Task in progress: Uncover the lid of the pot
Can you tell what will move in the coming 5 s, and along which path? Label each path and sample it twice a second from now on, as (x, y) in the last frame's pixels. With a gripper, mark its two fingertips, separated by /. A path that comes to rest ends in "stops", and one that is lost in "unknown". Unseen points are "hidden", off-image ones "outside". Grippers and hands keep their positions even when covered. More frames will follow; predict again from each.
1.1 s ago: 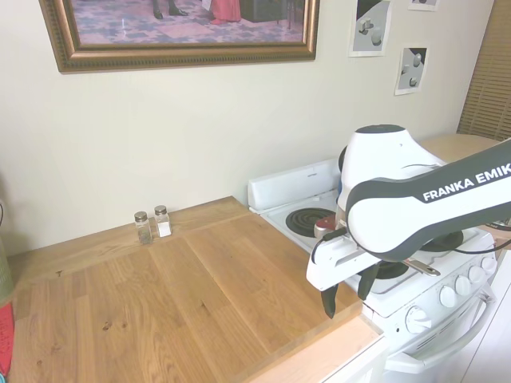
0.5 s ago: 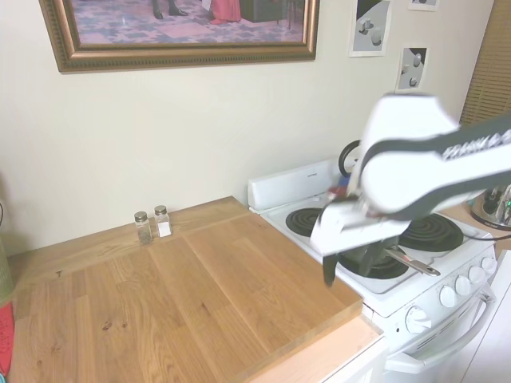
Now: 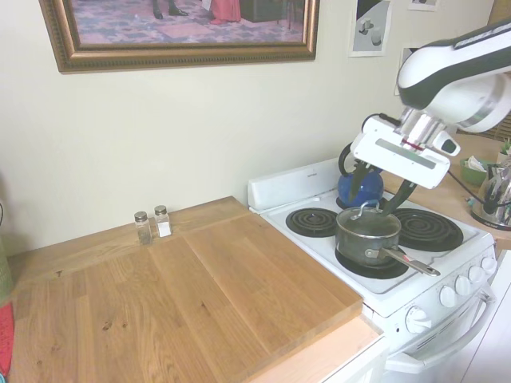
glass lid with metal handle: (368, 221) (368, 221) (368, 220) (368, 219) (369, 216) (329, 220) (288, 223) (256, 229) (255, 244) (253, 258) (253, 260)
robot gripper: (350, 201)/(383, 215) (352, 201)/(380, 211) (354, 201)/(377, 208) (363, 202)/(374, 206) (367, 200)/(373, 202) (327, 204)/(332, 205) (286, 207)/(291, 208) (253, 213)/(258, 213) (251, 229)/(256, 228) (250, 243)/(255, 242) (247, 243)/(257, 241)

